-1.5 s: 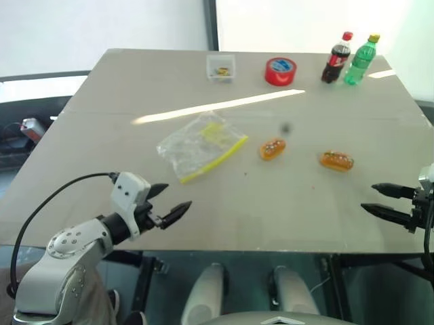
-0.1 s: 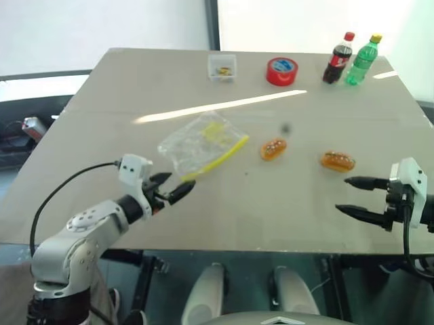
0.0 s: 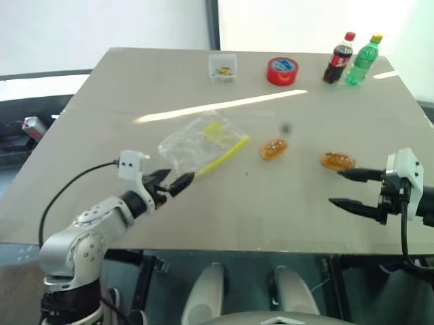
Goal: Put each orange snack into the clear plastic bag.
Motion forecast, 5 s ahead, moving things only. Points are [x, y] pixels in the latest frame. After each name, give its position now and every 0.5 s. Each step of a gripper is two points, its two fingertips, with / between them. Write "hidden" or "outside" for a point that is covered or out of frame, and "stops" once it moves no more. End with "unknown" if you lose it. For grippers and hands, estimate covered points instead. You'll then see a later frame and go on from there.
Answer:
clear plastic bag with yellow zip: [203, 146] [208, 145] [214, 143] [223, 147] [218, 160] [213, 169] [207, 151] [229, 115] stops
left gripper: [172, 169]/[195, 173] [186, 167]/[201, 170] [201, 165]/[207, 168] [214, 168]/[214, 171] [214, 181]/[215, 183] [210, 190]/[210, 192] [191, 173]/[196, 176] [182, 120]/[202, 129] [198, 128]/[217, 143] [211, 134]/[217, 139] [212, 136]/[215, 138]
right gripper: [337, 172]/[328, 199] [328, 167]/[319, 194] [318, 161]/[309, 190] [292, 159]/[282, 186] [260, 153]/[256, 179] [239, 161]/[239, 163] [234, 145]/[235, 147] [243, 116]/[243, 118] [238, 116]/[238, 118] stops

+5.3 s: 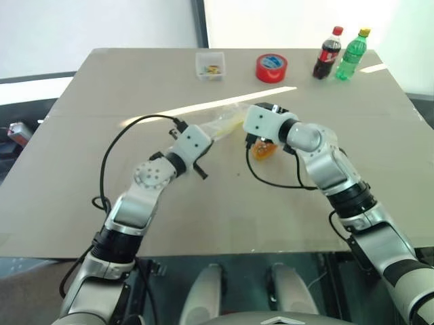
clear plastic bag with yellow zip: [224, 124] [222, 126] [223, 126] [224, 126] [226, 129] [228, 132] [226, 130] [223, 126] stops
orange bread snack: [265, 150] [265, 150] [265, 150] [265, 150] [265, 150] hidden hidden [267, 146] [268, 140] [267, 134] [261, 128]
left gripper: [211, 138]/[214, 140] [212, 139]/[215, 142] [214, 141]/[217, 143] [216, 143]/[219, 145] [218, 145]/[221, 147] [219, 146]/[221, 148] [217, 145]/[219, 146] [208, 139]/[211, 140] [204, 136]/[207, 139] stops
right gripper: [252, 106]/[244, 129] [256, 119]/[230, 145] [247, 123]/[231, 140] [239, 127]/[232, 135] [233, 131]/[232, 134] [235, 130]/[233, 142] [245, 124]/[241, 148] [268, 132]/[255, 155] [276, 133]/[259, 152] [274, 128]/[259, 142] [271, 124]/[262, 134]

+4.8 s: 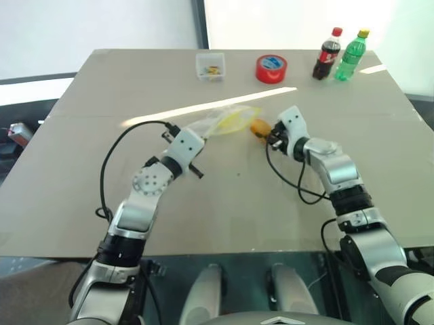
clear plastic bag with yellow zip: [221, 124] [222, 124] [223, 124] [227, 125] [237, 123] [246, 126] [247, 129] [249, 129] stops
orange bread snack: [262, 130] [258, 124] [254, 118] [245, 122] [241, 125] [245, 130] [248, 132] [250, 132] stops
orange bread snack: hidden hidden [328, 160] [328, 160] hidden [331, 160] [334, 160] [334, 159] [324, 151] [284, 139] [264, 134]
left gripper: [204, 137]/[207, 139] [206, 137]/[209, 139] [207, 138]/[210, 140] [220, 138]/[223, 140] [232, 141]/[235, 143] [230, 136]/[233, 138] [230, 136]/[233, 137] [230, 136]/[232, 138] [230, 137]/[233, 138] [237, 139]/[240, 140] [241, 139]/[243, 141]
right gripper: [273, 127]/[262, 137] [268, 121]/[262, 131] [262, 115]/[262, 125] [252, 118]/[254, 127] [248, 122]/[249, 130] [260, 108]/[261, 137] [319, 129]/[308, 158] [340, 146]/[324, 167] [330, 145]/[318, 159] [290, 133]/[282, 147] [272, 123]/[263, 142]

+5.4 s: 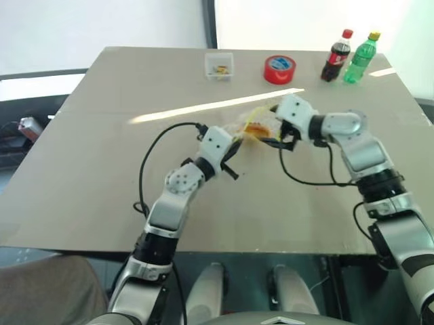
clear plastic bag with yellow zip: [254, 127] [250, 133] [249, 131] [277, 118] [276, 125] [275, 131] stops
orange bread snack: [254, 129] [249, 132] [249, 131] [277, 121] [276, 127] [274, 133] [273, 135] stops
orange bread snack: [258, 132] [254, 137] [253, 135] [278, 125] [277, 131] [276, 136] [275, 139] stops
left gripper: [240, 137]/[243, 139] [237, 137]/[239, 139] [235, 139]/[237, 141] [243, 106]/[245, 107] [247, 113]/[249, 115] [251, 120]/[252, 122] stops
right gripper: [270, 109]/[259, 139] [298, 120]/[287, 152] [279, 131]/[278, 133] [314, 97]/[313, 100] [289, 107]/[290, 121] [265, 118]/[268, 142] [252, 119]/[256, 135] [249, 121]/[249, 123] [251, 118]/[252, 124] stops

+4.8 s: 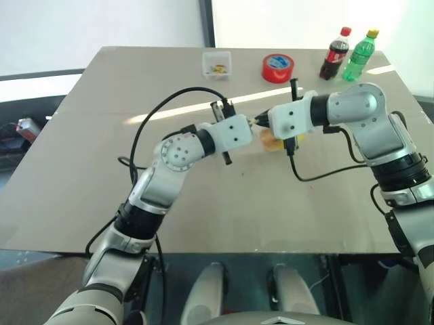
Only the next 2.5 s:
clear plastic bag with yellow zip: [275, 133] [276, 133] [276, 133] [277, 133] [277, 133] [279, 119]
orange bread snack: [273, 137] [273, 137] [273, 137] [273, 137] [274, 134] [274, 123]
orange bread snack: [275, 141] [275, 141] [275, 141] [275, 141] [277, 138] [280, 127]
left gripper: [251, 123]/[252, 125] [252, 123]/[252, 125] [252, 124]/[253, 126] [253, 124]/[254, 126] [251, 125]/[252, 127] [248, 107]/[249, 109]
right gripper: [254, 118]/[254, 122] [254, 119]/[255, 122] [255, 119]/[255, 122] [255, 119]/[256, 123] [280, 115]/[281, 119] [309, 92]/[309, 96]

